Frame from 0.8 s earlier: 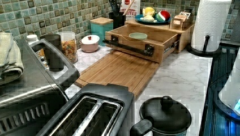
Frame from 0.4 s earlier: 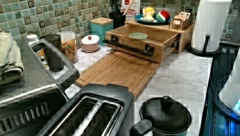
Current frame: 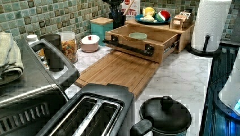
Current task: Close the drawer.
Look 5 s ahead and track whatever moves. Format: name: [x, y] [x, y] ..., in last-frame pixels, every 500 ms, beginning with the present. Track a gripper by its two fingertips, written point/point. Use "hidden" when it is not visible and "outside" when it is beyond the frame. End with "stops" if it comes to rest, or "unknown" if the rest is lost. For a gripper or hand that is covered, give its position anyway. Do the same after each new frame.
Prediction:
wooden drawer with black handle: [141, 43] [141, 43] [141, 43] [141, 43] [141, 43] [141, 43] [142, 43] [144, 41] [148, 40] [151, 38] [151, 38]
black robot gripper: [116, 21]/[118, 21] [114, 30]/[116, 30] [112, 39]/[115, 39] [111, 48]/[113, 48] [112, 52]/[114, 53] [114, 54]/[116, 54] [117, 51]/[119, 52] [121, 49]/[124, 49] [128, 45]/[131, 46] [134, 43]/[136, 43] [136, 42]/[138, 42]

